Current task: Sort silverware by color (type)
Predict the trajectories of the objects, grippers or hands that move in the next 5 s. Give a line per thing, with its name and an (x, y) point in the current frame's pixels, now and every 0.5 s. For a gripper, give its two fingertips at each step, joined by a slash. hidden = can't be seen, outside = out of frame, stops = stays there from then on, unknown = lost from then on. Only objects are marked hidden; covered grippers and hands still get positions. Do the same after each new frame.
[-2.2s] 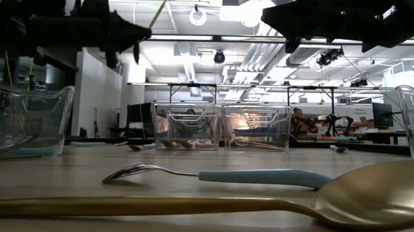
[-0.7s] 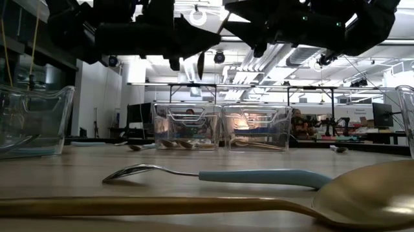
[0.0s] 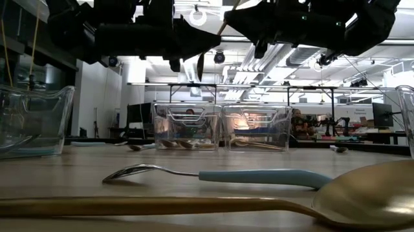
gold spoon: (215, 41) (215, 41) (235, 49) (255, 57) (274, 64) (279, 55) (276, 55) (265, 51) (254, 49) (253, 74) (254, 106)
robot's left gripper: (220, 41)/(220, 41) (220, 43)/(221, 39) (193, 36)/(194, 29) (164, 30)/(164, 22) (164, 35)/(164, 27) (163, 31)/(164, 24) stops
robot's right gripper: (224, 17)/(224, 18) (224, 20)/(223, 21) (240, 31)/(240, 32) (255, 38)/(255, 38) (272, 39)/(273, 39) (280, 31)/(280, 32) (280, 30)/(280, 30) (264, 29)/(264, 29) (250, 31)/(250, 31) (252, 45)/(252, 45) (251, 88)/(251, 89)

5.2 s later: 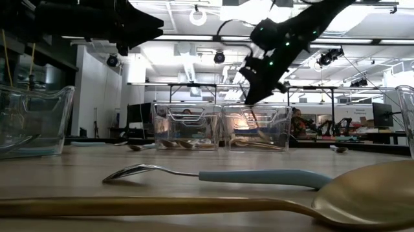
gold spoon: (254, 121) (258, 131) (263, 139) (264, 142) stops
robot's left gripper: (163, 31)/(164, 24) (163, 32)/(164, 24) (163, 32)/(164, 24) (163, 32)/(164, 25) (163, 32)/(164, 25) (163, 32)/(164, 25) (164, 32)/(164, 25) (164, 32)/(164, 25) (158, 48)/(162, 41) (123, 86)/(130, 86) (106, 126)/(114, 126)
robot's right gripper: (247, 105)/(247, 105) (238, 119)/(239, 119) (243, 122)/(245, 123) (245, 107)/(246, 107) (263, 81)/(264, 82) (266, 30)/(264, 33) stops

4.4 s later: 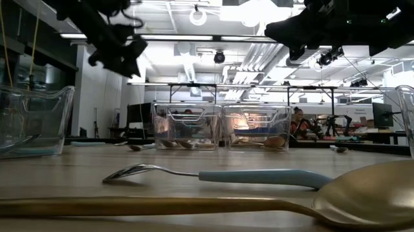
blue-handled spoon: (97, 144) (97, 144) (97, 144) (97, 144) (102, 144) (110, 138) (108, 124) (114, 99) (153, 31) (174, 19) (177, 19)
robot's left gripper: (135, 77)/(142, 76) (111, 116)/(119, 116) (103, 136)/(111, 138) (100, 140)/(107, 144) (104, 146)/(111, 148) (103, 150)/(110, 150) (104, 147)/(105, 147) (120, 99)/(120, 99) (161, 23)/(161, 22) (178, 22)/(178, 21) (180, 19)/(180, 18)
robot's right gripper: (266, 29)/(264, 32) (266, 29)/(264, 32) (266, 29)/(264, 32) (266, 29)/(264, 32) (266, 29)/(264, 32) (266, 29)/(264, 32) (266, 29)/(264, 32) (266, 30)/(264, 33) (266, 25)/(265, 28) (266, 17)/(265, 20) (266, 20)/(265, 23)

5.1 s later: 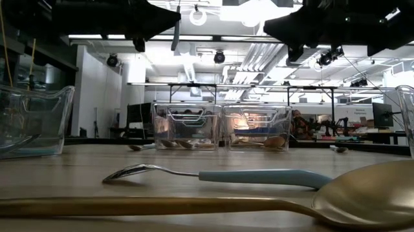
blue-handled spoon: (177, 19) (209, 31) (225, 42) (224, 40) (227, 40) (239, 41) (275, 35) (328, 27) (380, 20) hidden hidden
robot's left gripper: (180, 19)/(180, 18) (210, 34)/(210, 34) (227, 46)/(227, 45) (225, 44)/(225, 43) (222, 50)/(225, 46) (197, 45)/(201, 39) (166, 30)/(167, 22) (166, 31)/(167, 24) (166, 34)/(167, 27) (166, 42)/(167, 35) (166, 42)/(167, 35)
robot's right gripper: (265, 24)/(263, 28) (231, 33)/(231, 44) (217, 24)/(215, 38) (217, 31)/(216, 32) (217, 35)/(216, 36) (231, 39)/(231, 39) (258, 34)/(258, 34) (260, 21)/(260, 22) outside/(380, 0) outside outside

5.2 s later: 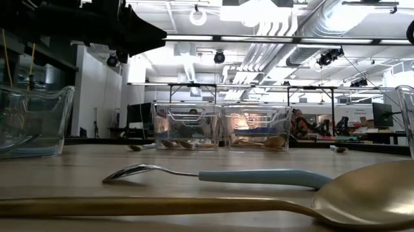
robot's left gripper: (166, 42)/(167, 35) (166, 43)/(167, 36) (166, 43)/(167, 36) (166, 42)/(167, 36) (166, 38)/(167, 31) (166, 36)/(167, 31) (167, 36)/(167, 31) (167, 36)/(167, 31) (166, 36)/(167, 32) (169, 25)/(169, 25) (169, 26)/(169, 26)
robot's right gripper: outside outside outside (327, 35)/(326, 37) (302, 60)/(301, 62) (287, 43)/(286, 45) (279, 28)/(278, 30) (279, 35)/(278, 37) stops

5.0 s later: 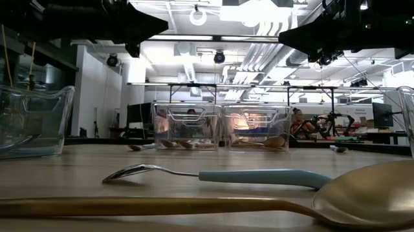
robot's left gripper: (169, 26)/(169, 26) (169, 26)/(169, 26) (169, 26)/(169, 26) (169, 26)/(169, 26) (169, 27)/(169, 27) (168, 37)/(168, 37) (169, 35)/(169, 35) stops
robot's right gripper: (279, 37)/(278, 39) (279, 37)/(278, 39) (278, 37)/(277, 42) (279, 36)/(276, 45) (269, 38)/(276, 46) (298, 80)/(312, 83) (323, 119)/(340, 124) (328, 133)/(345, 137) (332, 149)/(351, 151) (340, 153)/(342, 153) (339, 152)/(340, 152)

